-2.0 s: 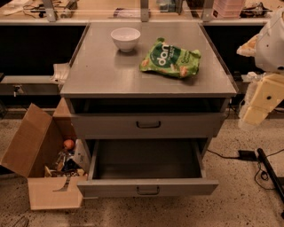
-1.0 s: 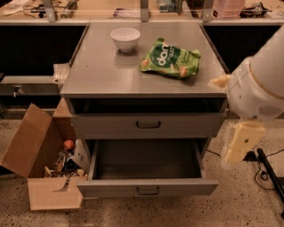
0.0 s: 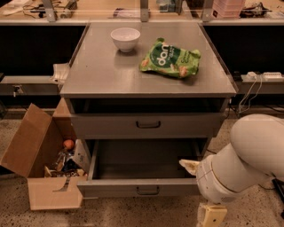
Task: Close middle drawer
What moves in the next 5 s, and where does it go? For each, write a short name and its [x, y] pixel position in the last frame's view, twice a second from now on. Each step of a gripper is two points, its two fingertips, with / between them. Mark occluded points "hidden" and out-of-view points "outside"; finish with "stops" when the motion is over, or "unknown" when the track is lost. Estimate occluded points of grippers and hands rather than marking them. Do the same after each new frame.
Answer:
robot gripper with yellow fingers: [180, 162]/[202, 225] [179, 165]/[201, 225] [171, 189]/[184, 225] [164, 212]/[169, 225] [164, 218]/[169, 225] [165, 225]/[168, 225] [168, 221]/[170, 225] [170, 205]/[172, 209] [171, 193]/[173, 197] [172, 192]/[174, 196] [173, 191]/[174, 195]

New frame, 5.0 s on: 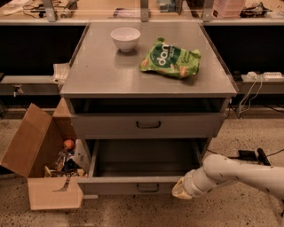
gray drawer with black handle: [147, 164] [147, 163] [147, 162] [147, 159] [147, 157] [147, 153] [146, 152] [146, 150] [146, 149] [146, 147] [146, 145]
robot gripper with yellow fingers: [173, 191]/[174, 195] [174, 190]/[175, 194] [174, 188]/[175, 192] [175, 184]/[176, 188] [175, 180]/[176, 184] [176, 175]/[177, 179] [176, 174]/[176, 177] [174, 172]/[175, 175] [173, 170]/[174, 173] [172, 167]/[174, 170] [172, 165]/[173, 168]

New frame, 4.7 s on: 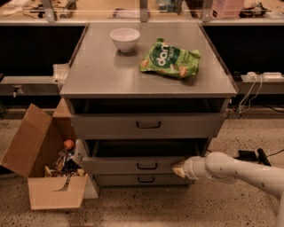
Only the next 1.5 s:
robot gripper with yellow fingers: [172, 166]/[173, 169] [172, 164]/[173, 167] [172, 162]/[173, 165] [172, 160]/[173, 163]

